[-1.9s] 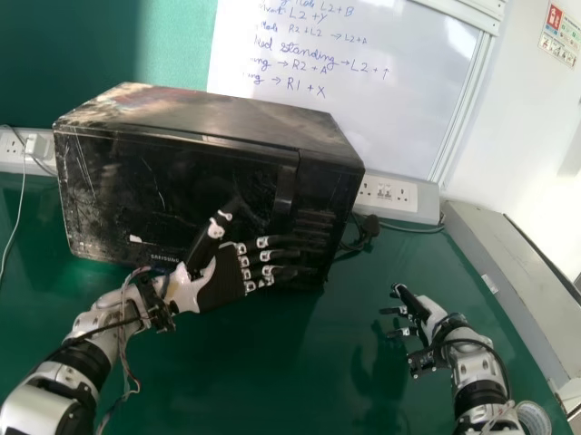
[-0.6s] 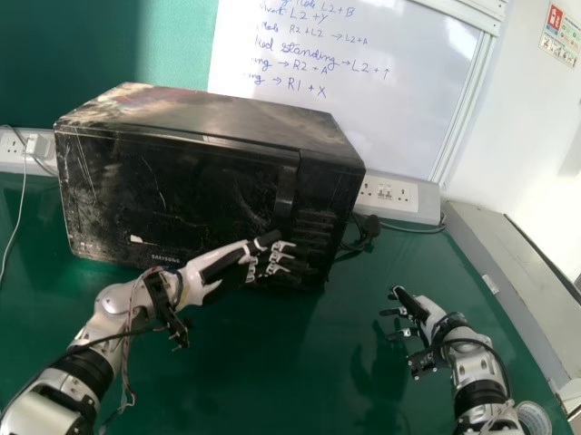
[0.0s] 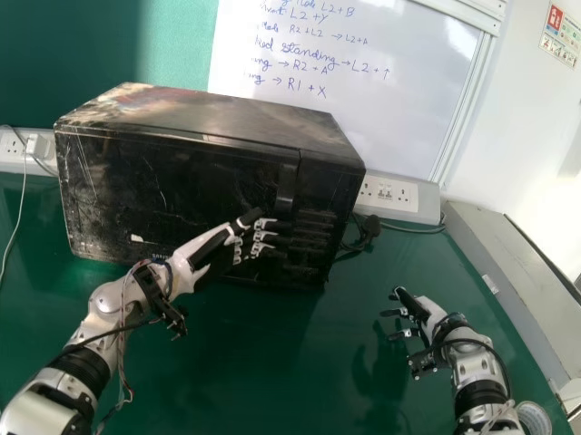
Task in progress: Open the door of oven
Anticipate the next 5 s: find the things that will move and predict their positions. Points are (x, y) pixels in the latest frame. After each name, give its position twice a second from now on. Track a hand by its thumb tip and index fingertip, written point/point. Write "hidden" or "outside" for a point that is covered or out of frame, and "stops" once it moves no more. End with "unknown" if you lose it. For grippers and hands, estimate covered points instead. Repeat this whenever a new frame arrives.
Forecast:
black microwave oven door: (173, 206) (173, 206) (173, 206) (173, 206) (173, 206) (173, 206) (174, 206) (175, 209) (176, 211) (178, 214) (180, 217)
left robot hand: (261, 211)/(293, 225) (249, 197)/(277, 214) (238, 186)/(265, 206) (236, 187)/(266, 209) (234, 189)/(268, 212) (232, 189)/(268, 215) (236, 187)/(273, 216) (249, 190)/(282, 222) (260, 198)/(288, 232) (268, 205)/(294, 242) (273, 211)/(301, 255)

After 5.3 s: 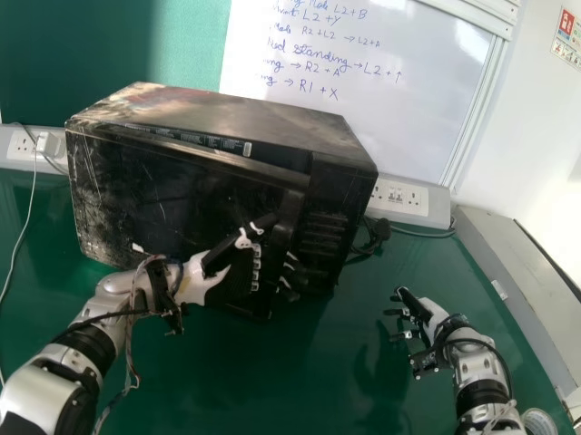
black microwave oven door: (181, 218) (182, 219) (186, 219) (187, 219) (187, 219) (188, 219) (185, 221) (183, 225) (179, 229) (172, 232) (166, 235)
left robot hand: (277, 217)/(306, 267) (281, 219)/(307, 272) (288, 224)/(308, 276) (293, 228)/(304, 279) (294, 230)/(298, 283) (295, 228)/(304, 283) (289, 235)/(302, 291) (279, 251)/(292, 309) (264, 261)/(278, 323) (247, 263)/(262, 330) (229, 266)/(245, 338)

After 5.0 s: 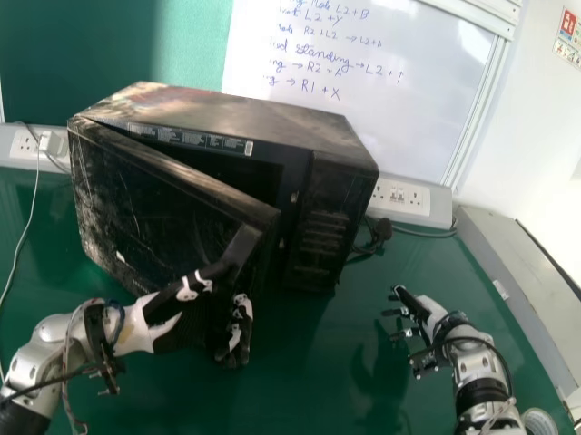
black microwave oven door: (166, 235) (162, 237) (158, 239) (152, 242) (139, 244) (121, 249) (102, 254) (86, 258) (74, 251) (62, 241) (50, 232)
left robot hand: (229, 266)/(245, 338) (217, 267)/(235, 345) (195, 263)/(220, 346) (175, 266)/(204, 349) (155, 268)/(179, 351) (112, 256)/(146, 344) (66, 248)/(96, 340) (23, 248)/(50, 340) outside outside outside

